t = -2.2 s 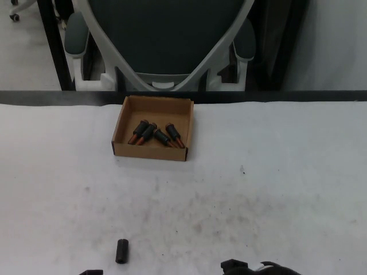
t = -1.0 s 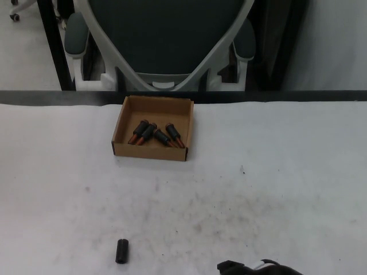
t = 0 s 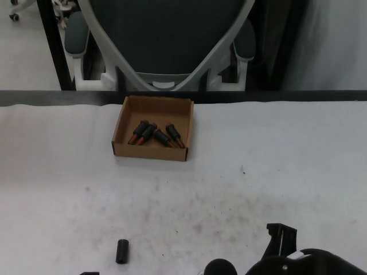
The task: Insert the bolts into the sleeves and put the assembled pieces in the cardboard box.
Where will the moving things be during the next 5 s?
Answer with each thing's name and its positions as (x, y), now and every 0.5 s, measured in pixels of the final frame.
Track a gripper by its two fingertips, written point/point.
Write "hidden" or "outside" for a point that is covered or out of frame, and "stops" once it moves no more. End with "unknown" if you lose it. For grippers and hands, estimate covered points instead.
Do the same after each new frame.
copper-colored bolt: hidden hidden hidden (95, 244) (88, 266) (90, 265) hidden hidden (87, 256) (78, 242) (59, 219)
robot's left gripper: outside outside outside (80, 255)/(86, 258) outside (73, 274)/outside (75, 264)/(101, 271) (79, 270)/(94, 274) (85, 264)/(91, 267) (81, 238)/(88, 241) (65, 216)/(72, 220)
robot's right gripper: outside outside outside outside outside outside outside outside outside (185, 267)/(185, 267) (139, 243)/(140, 242)

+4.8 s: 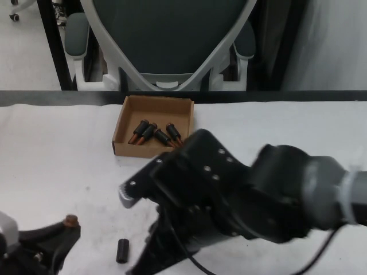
copper-colored bolt: (69, 229) (44, 205) (32, 193) (31, 191) (31, 191) (31, 191) (32, 192) (29, 191) (19, 189) (19, 189) (24, 189)
black cylindrical sleeve: (122, 252) (122, 252) (125, 252) (130, 257) hidden hidden hidden hidden hidden hidden hidden
robot's left gripper: (68, 230)/(75, 234) (51, 208)/(59, 211) (29, 190)/(38, 192) (29, 190)/(38, 192) (29, 190)/(38, 192) (29, 190)/(38, 192) (30, 190)/(39, 192) (26, 189)/(34, 191) (17, 188)/(26, 190) stops
robot's right gripper: (156, 243)/(156, 243) (122, 244)/(139, 230) (117, 241)/(138, 227) (126, 244)/(148, 232) (142, 267)/(157, 245) (153, 256)/(159, 228) outside outside outside outside outside

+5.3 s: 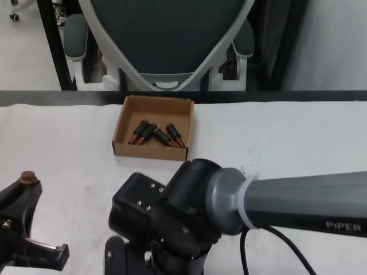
copper-colored bolt: (29, 190) (68, 197) (92, 201) (113, 204) (126, 207) (145, 224) stops
black cylindrical sleeve: hidden hidden hidden (159, 249) (157, 251) (153, 259) (150, 262) (147, 264) (148, 263) stops
robot's left gripper: (23, 188)/(32, 189) (62, 187)/(69, 191) (82, 182)/(89, 187) (113, 191)/(118, 196) (128, 191)/(132, 196) (149, 210)/(153, 217) (149, 210)/(153, 218) (150, 212)/(154, 219) (151, 213)/(155, 220) (152, 214)/(155, 222) (156, 223)/(159, 231)
robot's right gripper: outside outside/(149, 269) (146, 264)/(156, 249) (154, 262)/(164, 248) (152, 266)/(162, 252) (148, 274)/(157, 260) outside/(154, 263) outside/(150, 264) outside/(149, 263) outside/(153, 262) (143, 274)/(152, 258)

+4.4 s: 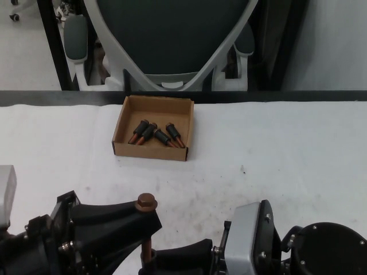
black cylindrical sleeve: (149, 262) (148, 261) (148, 260) (147, 260) (146, 261) (147, 262) (151, 257) (157, 250) (153, 257) (146, 264) (147, 266)
robot's left gripper: (152, 213)/(155, 221) (155, 222)/(158, 230) (155, 220)/(158, 228) (151, 212)/(154, 220) (153, 215)/(156, 224) (154, 219)/(157, 227) (156, 224)/(159, 232) (151, 211)/(154, 220) (149, 209)/(153, 218) (149, 211)/(152, 221) (150, 213)/(154, 223)
robot's right gripper: outside/(153, 262) (143, 273)/(151, 258) (144, 274)/(152, 258) outside/(151, 261) outside/(150, 261) outside/(150, 262) (151, 265)/(160, 248) (152, 264)/(161, 248) (149, 271)/(157, 254) outside/(150, 261) outside/(149, 262)

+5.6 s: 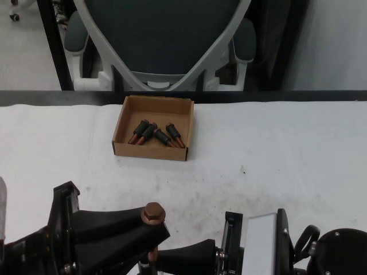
copper-colored bolt: (153, 231) (150, 229) (151, 232) (152, 234) (150, 232) (147, 227) (148, 229) (150, 232) (151, 239) (152, 248) (166, 238)
black cylindrical sleeve: (148, 265) (147, 266) (152, 261) (157, 256) (157, 257) (152, 264) (150, 265) (150, 264) (152, 261) (154, 255) (165, 238)
robot's left gripper: (159, 220)/(163, 230) (157, 218)/(161, 229) (157, 220)/(161, 230) (159, 224)/(163, 235) (157, 220)/(161, 230) (154, 215)/(158, 225) (155, 217)/(159, 228) (157, 221)/(160, 232) (162, 232)/(164, 243) (169, 245)/(173, 265) (143, 230)/(151, 268)
robot's right gripper: outside/(149, 262) outside/(149, 263) (145, 274)/(154, 256) (151, 267)/(159, 249) (152, 270)/(161, 251) outside/(155, 264) outside/(154, 261) outside/(153, 259) outside/(154, 262) outside/(160, 257) (158, 252)/(168, 232)

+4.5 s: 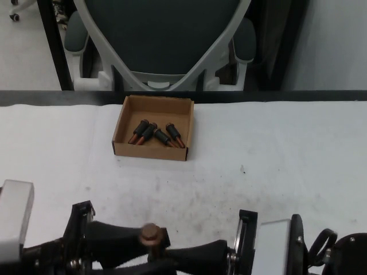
copper-colored bolt: (152, 248) (166, 238) (192, 220) (210, 165) (182, 142) (162, 122) (162, 117) (162, 122) (163, 127) (163, 131) (163, 131)
black cylindrical sleeve: (154, 255) (165, 238) (191, 217) (210, 161) (181, 137) (160, 118) (161, 113) (161, 118) (161, 124) (161, 127) (161, 127)
robot's left gripper: (169, 245)/(173, 265) (143, 230)/(151, 268) (127, 219)/(129, 223) (117, 200)/(117, 201) (54, 184)/(54, 184) (18, 202)/(19, 202) (17, 202)/(18, 202) (20, 203)/(21, 203) stops
robot's right gripper: outside/(160, 257) (158, 252)/(168, 232) (185, 231)/(196, 216) (205, 177)/(215, 167) (177, 151)/(186, 145) (156, 120)/(165, 116) (158, 108)/(166, 105) (162, 123)/(171, 120) (165, 108)/(178, 103) (191, 102)/(191, 102) (221, 113)/(221, 113)

